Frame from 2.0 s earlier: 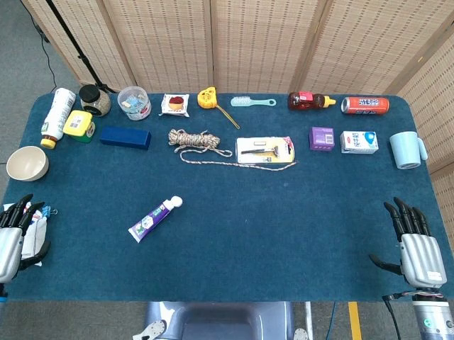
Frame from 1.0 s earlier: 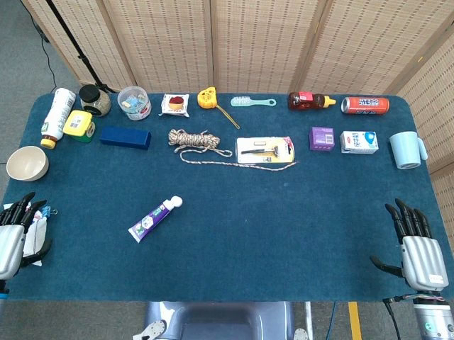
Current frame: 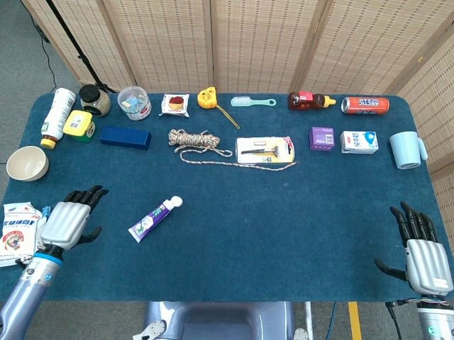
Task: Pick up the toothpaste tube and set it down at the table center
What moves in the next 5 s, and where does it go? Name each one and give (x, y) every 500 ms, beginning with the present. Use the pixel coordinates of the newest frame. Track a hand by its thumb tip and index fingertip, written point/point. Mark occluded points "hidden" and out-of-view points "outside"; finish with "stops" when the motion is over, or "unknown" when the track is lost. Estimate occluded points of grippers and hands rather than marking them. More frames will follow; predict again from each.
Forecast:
purple toothpaste tube: (153, 220) (153, 220) (153, 220) (153, 220) (153, 220) (152, 216) (145, 204) (140, 199) (140, 198) (145, 197) (146, 204)
left robot hand: (100, 228)/(108, 191) (131, 227)/(141, 186) (150, 226)/(162, 186) (162, 224)/(173, 185) (165, 221)/(176, 185) (160, 218)/(169, 182) (145, 210)/(154, 173) (133, 212)/(139, 172) (139, 215)/(144, 180) (154, 216)/(159, 182) (157, 222)/(167, 190)
right robot hand: (375, 260)/(391, 208) (376, 261)/(393, 208) (378, 260)/(395, 208) (383, 262)/(402, 209) (386, 264)/(406, 211) (385, 264)/(406, 211) (381, 262)/(401, 210) (377, 262)/(395, 209) (380, 263)/(400, 211) (384, 264)/(405, 212) (386, 266)/(407, 214)

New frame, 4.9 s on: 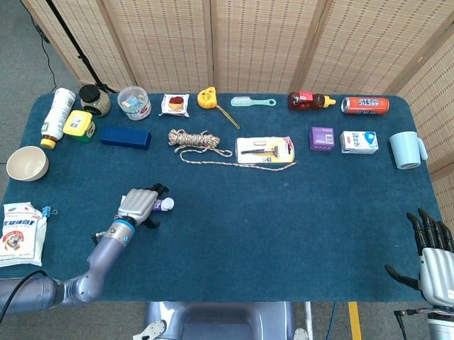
purple toothpaste tube: (146, 204) (146, 204) (146, 204) (146, 204) (146, 204) (146, 203) (144, 197) (147, 191) (160, 194) (175, 193) (189, 192)
left robot hand: (158, 225)/(168, 191) (152, 216)/(163, 188) (151, 215)/(159, 192) (155, 215)/(161, 193) (157, 213)/(161, 195) (157, 210)/(160, 195) (155, 203)/(159, 190) (157, 197)/(163, 184) (172, 201)/(181, 189) (188, 202)/(197, 191) (200, 200)/(210, 189)
right robot hand: (386, 266)/(407, 213) (386, 267)/(408, 215) (387, 268)/(410, 216) (390, 270)/(414, 218) (391, 271)/(416, 219) (388, 270)/(412, 218) (380, 266)/(400, 212) (365, 256)/(380, 201) (343, 250)/(350, 194) (320, 250)/(318, 197) (300, 249)/(290, 199)

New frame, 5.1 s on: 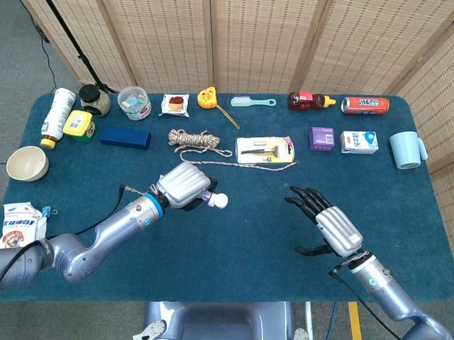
purple toothpaste tube: (192, 191) (198, 193) (204, 193) (206, 194) (208, 196) (211, 198) (209, 195) (208, 193) (209, 194) (200, 191) (197, 187)
left robot hand: (202, 199)/(212, 189) (209, 200)/(219, 190) (216, 200)/(225, 191) (218, 201)/(227, 191) (219, 203)/(228, 193) (222, 205)/(231, 195) (221, 203)/(230, 193) (220, 200)/(228, 191) (223, 200)/(231, 191) (212, 198)/(221, 187) (209, 192)/(217, 182)
right robot hand: (296, 249)/(285, 199) (283, 248)/(269, 199) (274, 249)/(258, 201) (265, 249)/(247, 203) (262, 248)/(245, 201) (258, 249)/(240, 203) (260, 249)/(242, 203) (257, 251)/(240, 205) (254, 251)/(237, 215) (264, 248)/(252, 195) (269, 238)/(264, 187)

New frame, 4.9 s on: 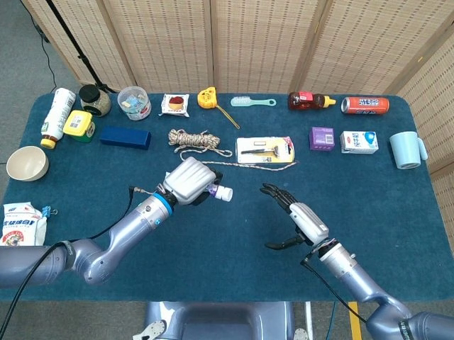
purple toothpaste tube: (197, 188) (195, 183) (201, 185) (211, 188) (219, 191) (228, 192) (234, 193) (230, 189) stops
left robot hand: (209, 193)/(218, 183) (207, 188)/(215, 177) (214, 191)/(221, 180) (223, 194)/(232, 183) (232, 196)/(240, 185) (240, 198)/(249, 186) (246, 198)/(255, 186) (242, 195)/(251, 182) stops
right robot hand: (265, 244)/(260, 189) (284, 213)/(278, 176) (300, 201)/(285, 176) (301, 199)/(284, 169) (294, 194)/(277, 165) (288, 185)/(277, 164) (287, 178)/(279, 159) (276, 175)/(270, 157) (268, 174)/(264, 157) (264, 174)/(260, 156) (261, 177)/(256, 159)

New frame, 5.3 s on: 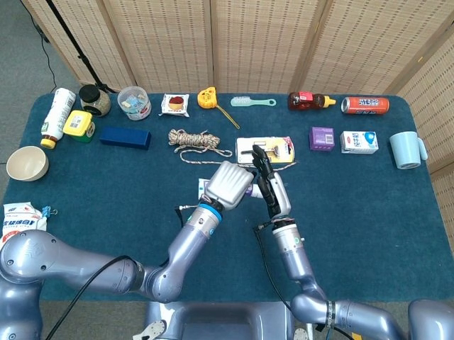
purple toothpaste tube: (231, 190) (232, 190) (233, 189) (233, 190) (234, 190) (236, 191) (236, 190) (232, 190) (218, 191) (205, 197) (196, 204)
left robot hand: (243, 195)/(252, 182) (244, 195)/(253, 182) (245, 194)/(253, 181) (245, 194)/(253, 181) (246, 194)/(254, 180) (248, 194)/(256, 178) (248, 193)/(257, 178) (244, 194)/(253, 178) (231, 196)/(240, 180) (218, 203)/(227, 188) (209, 210)/(217, 197)
right robot hand: (259, 180)/(254, 161) (258, 176)/(254, 158) (259, 175)/(255, 157) (259, 175)/(255, 157) (262, 174)/(255, 156) (265, 174)/(257, 155) (264, 173)/(257, 154) (261, 175)/(256, 157) (270, 178)/(270, 159) (285, 175)/(288, 155) (297, 168)/(302, 150)

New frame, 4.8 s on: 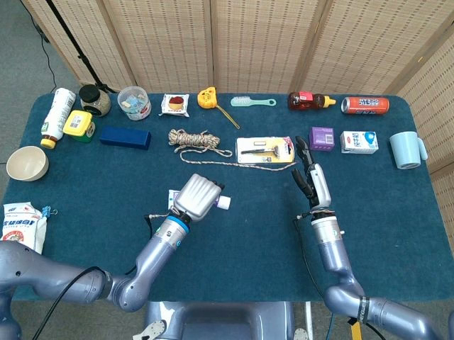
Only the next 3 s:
purple toothpaste tube: (198, 201) (192, 209) (195, 212) stops
left robot hand: (211, 207)/(220, 193) (204, 215)/(213, 202) (196, 212)/(211, 183) (162, 199)/(179, 167) (99, 193)/(111, 178) (47, 203)/(61, 191) (23, 217)/(40, 205)
right robot hand: (294, 171)/(298, 152) (303, 165)/(307, 147) (309, 166)/(313, 147) (301, 176)/(321, 138) (314, 193)/(331, 145) (343, 212)/(351, 171) (360, 233)/(367, 191)

